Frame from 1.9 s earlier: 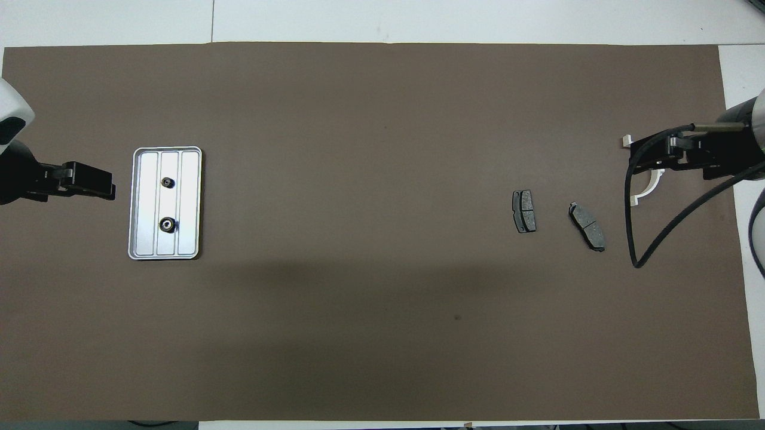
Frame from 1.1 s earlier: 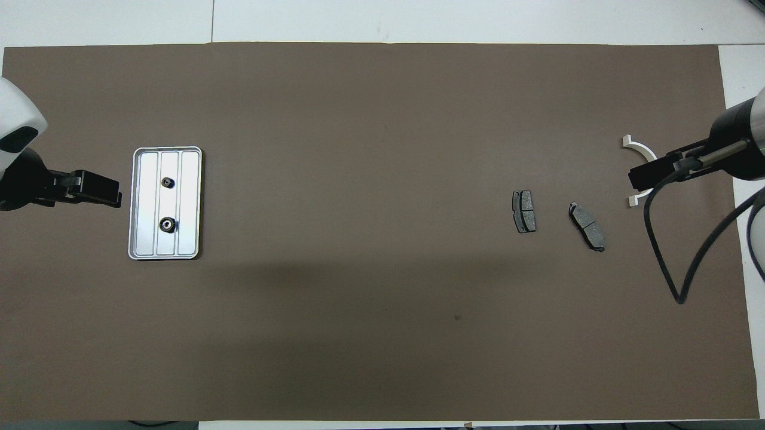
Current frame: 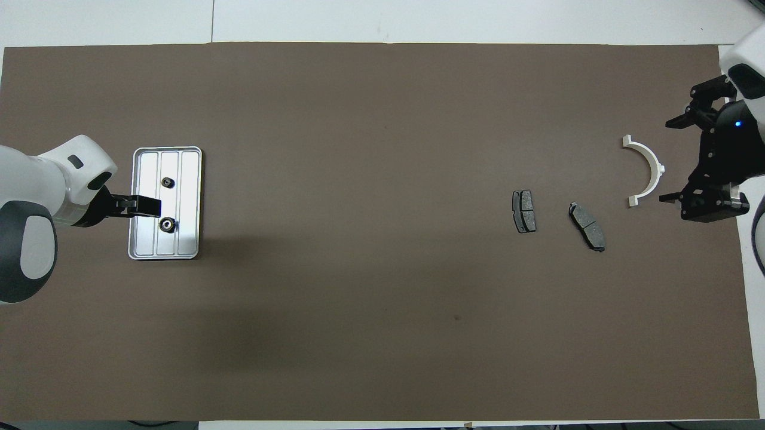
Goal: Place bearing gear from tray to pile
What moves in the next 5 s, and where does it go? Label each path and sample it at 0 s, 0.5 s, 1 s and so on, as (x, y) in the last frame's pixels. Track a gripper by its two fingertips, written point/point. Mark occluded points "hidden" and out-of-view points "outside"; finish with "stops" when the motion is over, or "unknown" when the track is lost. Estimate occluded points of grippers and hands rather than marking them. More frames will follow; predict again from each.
robot's left gripper: (154, 209)/(105, 210) (153, 214)/(105, 213) (159, 218)/(114, 217) (168, 220)/(124, 220) (176, 224)/(134, 223) (179, 225)/(138, 224) (179, 225)/(140, 224) (177, 224)/(146, 223) (176, 223)/(149, 223) (171, 223)/(156, 222) (162, 184)/(145, 185)
robot's right gripper: (674, 127)/(668, 195) (688, 130)/(662, 193) (701, 148)/(635, 170) (695, 165)/(627, 141) (691, 175)/(636, 130) (697, 168)/(633, 138) (700, 155)/(630, 152) (695, 150)/(624, 158) (706, 158)/(633, 169) (686, 170)/(615, 183) (638, 173)/(578, 184)

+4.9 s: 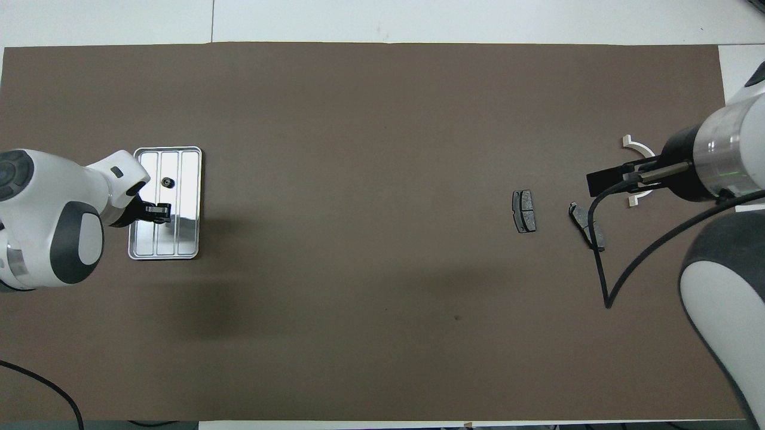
larger black bearing gear: (160, 216) (246, 190) hidden hidden hidden hidden hidden (371, 219) stops
robot's left gripper: (158, 194)/(142, 195) (245, 180)/(229, 182) (317, 178)/(301, 182) (359, 185)/(344, 188) (380, 200)/(365, 204) (378, 213)/(364, 217) (383, 215)/(360, 220) (385, 202)/(344, 211) (325, 152)/(281, 161) (232, 145)/(185, 148) (168, 156)/(122, 156)
robot's right gripper: (645, 172)/(583, 184) (602, 169)/(551, 177) (581, 163)/(535, 168) (582, 163)/(536, 167) (580, 164)/(535, 168) (580, 164)/(535, 168) (580, 164)/(535, 168) (583, 164)/(538, 168) (577, 165)/(531, 168) (510, 187)/(465, 182) (449, 213)/(404, 206)

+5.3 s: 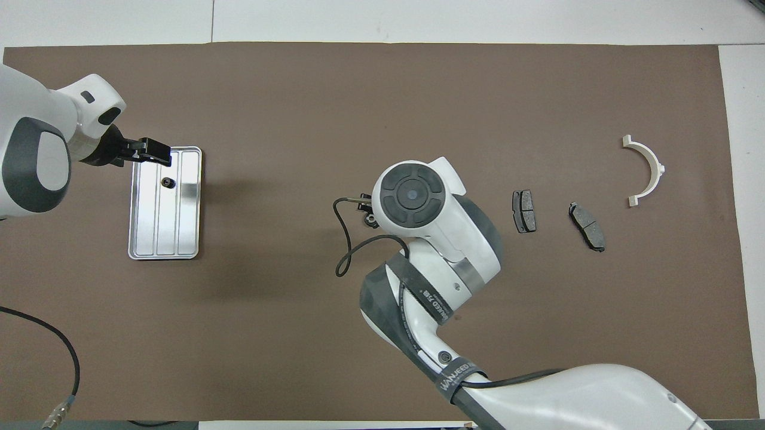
robot's left gripper: (165, 160)/(121, 160) (172, 168)/(130, 168) (174, 176)/(132, 175) (175, 182)/(134, 181) (173, 181)/(131, 183) (176, 177)/(134, 179) (178, 178)/(136, 180) (179, 178)/(137, 179) (179, 178)/(142, 179) (176, 179)/(146, 180) (175, 180)/(150, 181)
robot's right gripper: (423, 217)/(378, 208) (396, 218)/(355, 207) (392, 217)/(352, 206) (392, 218)/(357, 208) (386, 216)/(363, 209) (382, 215)/(366, 211) (381, 214)/(367, 210) (404, 192)/(389, 188) (481, 153)/(464, 153) (556, 133)/(538, 137) (607, 133)/(590, 136)

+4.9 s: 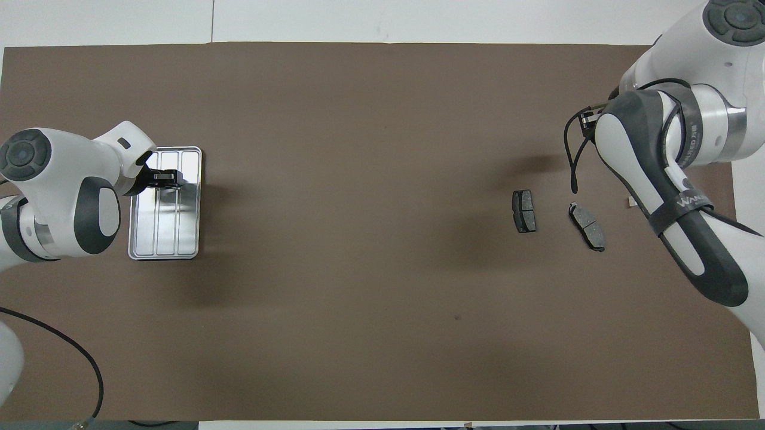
smaller black bearing gear: (167, 183) (167, 183) (167, 181) (208, 165) (287, 153) (324, 166) hidden hidden hidden hidden hidden
robot's left gripper: (175, 180)/(149, 181) (173, 181)/(155, 182) (170, 179)/(159, 179) (179, 139)/(167, 141) (287, 162)/(276, 165) (339, 190)/(328, 193) (358, 190)/(347, 193) (361, 186)/(350, 189) (358, 186)/(348, 189) (359, 182)/(342, 186) (362, 170)/(323, 180)
robot's right gripper: (605, 130)/(588, 133) (603, 140)/(587, 142) (601, 142)/(586, 144) (598, 144)/(583, 146) (602, 145)/(586, 147) (608, 143)/(581, 147) (614, 141)/(574, 147) (615, 138)/(574, 144) (593, 147)/(550, 147) (551, 167)/(506, 158) (552, 175)/(504, 165)

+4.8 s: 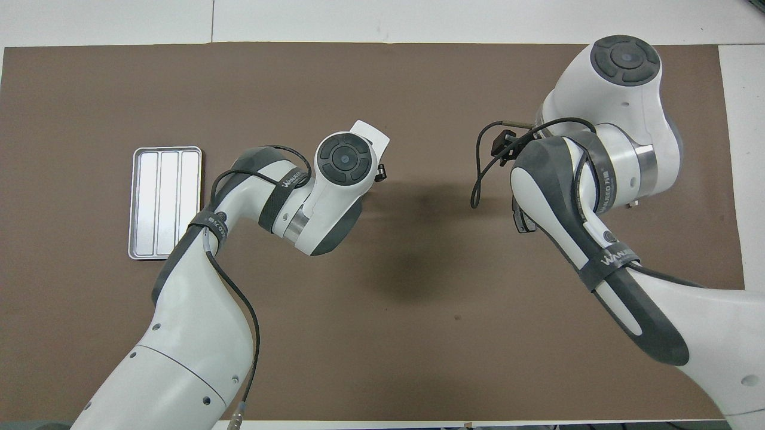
robot's left gripper: (365, 177)/(330, 186) (327, 144)/(286, 155) (200, 112)/(153, 119) (131, 121)/(77, 125) (109, 193)/(51, 198) (89, 190)/(26, 194) (82, 190)/(18, 194) stops
robot's right gripper: (553, 172)/(506, 162) (553, 177)/(505, 167) (535, 183)/(487, 169) (452, 206)/(404, 193) (409, 220)/(360, 207) (390, 213)/(344, 202) (385, 207)/(344, 195) (387, 203)/(348, 192) (377, 196)/(342, 185) (377, 191)/(345, 181) (373, 188)/(349, 181)

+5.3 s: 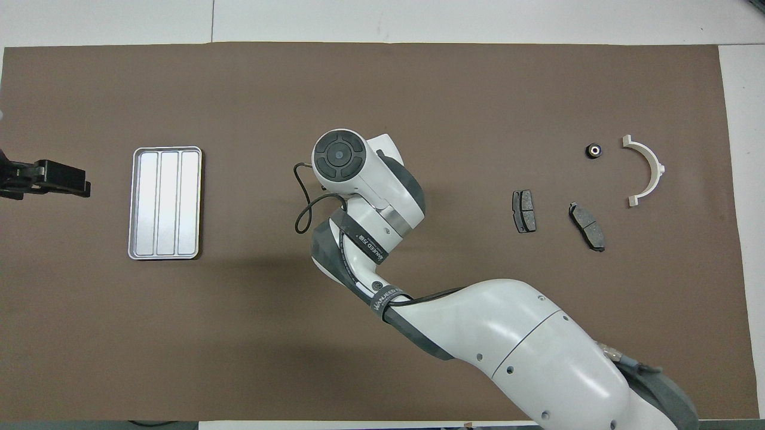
robot's right gripper: (368, 190)/(348, 184) (363, 189)/(353, 186) (366, 188)/(357, 185) (386, 171)/(375, 168) (476, 134)/(463, 134) (538, 117)/(526, 119) (575, 124)/(563, 126) (559, 142)/(549, 144) (556, 147)/(546, 149) (558, 148)/(539, 150) (574, 143)/(533, 145)

